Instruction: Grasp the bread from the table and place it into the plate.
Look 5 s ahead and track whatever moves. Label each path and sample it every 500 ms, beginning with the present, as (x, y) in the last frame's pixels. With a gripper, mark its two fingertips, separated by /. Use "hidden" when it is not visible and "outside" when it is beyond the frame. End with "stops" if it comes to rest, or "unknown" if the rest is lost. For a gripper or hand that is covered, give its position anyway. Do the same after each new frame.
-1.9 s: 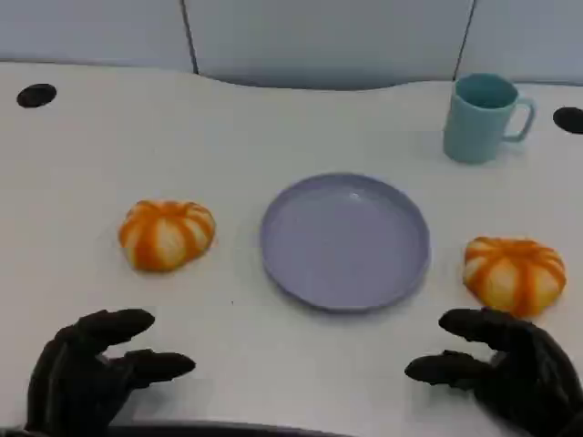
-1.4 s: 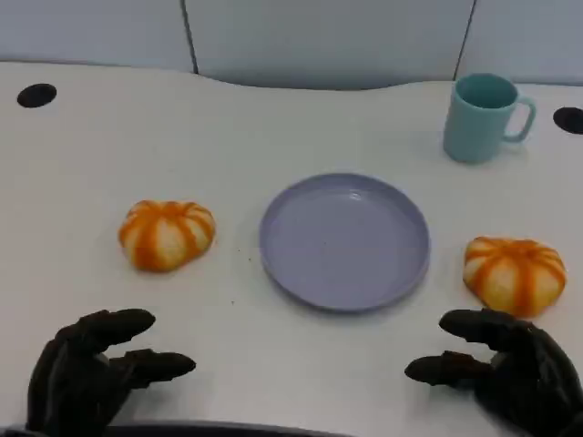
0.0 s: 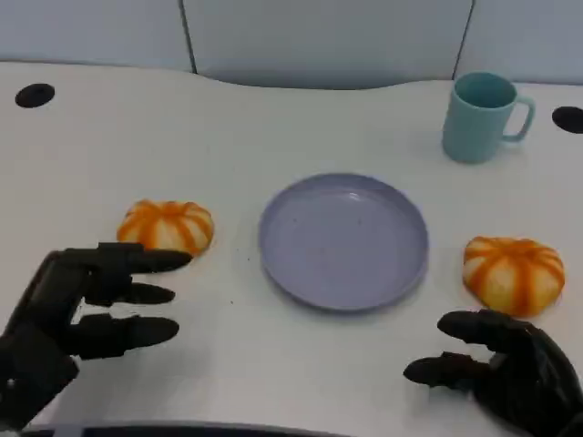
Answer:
orange striped bread ring: (167, 235) (167, 235) (167, 235) (167, 235) (167, 235) (167, 235) (171, 236) (178, 238) (180, 241) (177, 233) (182, 178)
left gripper: (177, 328)/(189, 259) (168, 280)/(174, 178) (160, 256)/(183, 154) (156, 255)/(196, 169) (153, 257)/(185, 179) (158, 268)/(173, 198) (161, 273)/(175, 209) (163, 272)/(185, 214) (161, 275)/(187, 220) (164, 266)/(178, 214) (170, 215)/(183, 160)
right gripper: (405, 372)/(439, 323) (405, 372)/(439, 323) (408, 373)/(441, 323) (414, 371)/(447, 319) (418, 369)/(451, 317) (419, 371)/(452, 319) (419, 374)/(452, 323) (420, 378)/(453, 327) (421, 381)/(453, 330) (421, 381)/(455, 330) (415, 383)/(448, 331)

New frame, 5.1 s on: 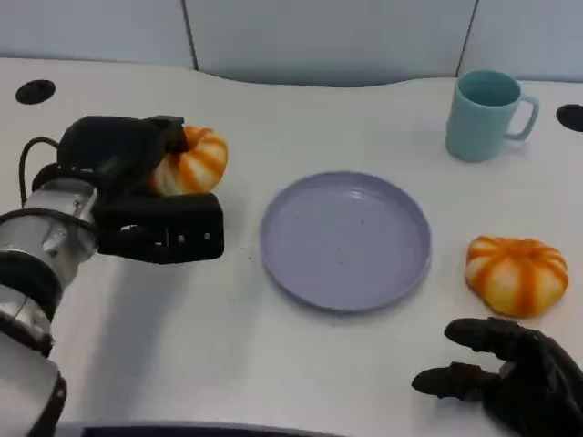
orange striped bread ring: (184, 164) (286, 148) (333, 161) (344, 184) (344, 202) (342, 209) (342, 212) (350, 218) (362, 226) stops
left gripper: (171, 202)/(184, 146) (265, 191)/(285, 129) (307, 204)/(335, 143) (315, 224)/(348, 167) (315, 242)/(350, 190) (316, 250)/(348, 206) (319, 250)/(344, 210) (322, 247)/(340, 208) (321, 234)/(335, 189) (306, 204)/(326, 138) (274, 204)/(290, 128)
right gripper: (414, 383)/(446, 331) (406, 388)/(437, 335) (401, 393)/(431, 338) (396, 397)/(425, 341) (392, 402)/(419, 344) (392, 403)/(419, 344) (392, 404)/(419, 344) (393, 404)/(419, 344) (395, 403)/(421, 343) (403, 398)/(428, 338) (407, 393)/(433, 334)

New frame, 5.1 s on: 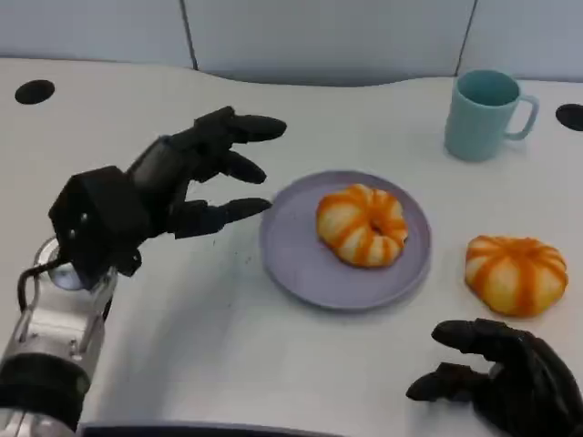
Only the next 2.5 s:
left gripper: (270, 205)/(284, 127) (255, 250)/(251, 185) (241, 295)/(219, 240) (225, 328)/(193, 277) (214, 336)/(181, 287) (211, 338)/(179, 288)
right gripper: (408, 392)/(434, 333) (406, 392)/(432, 333) (406, 386)/(434, 330) (409, 381)/(437, 327) stops

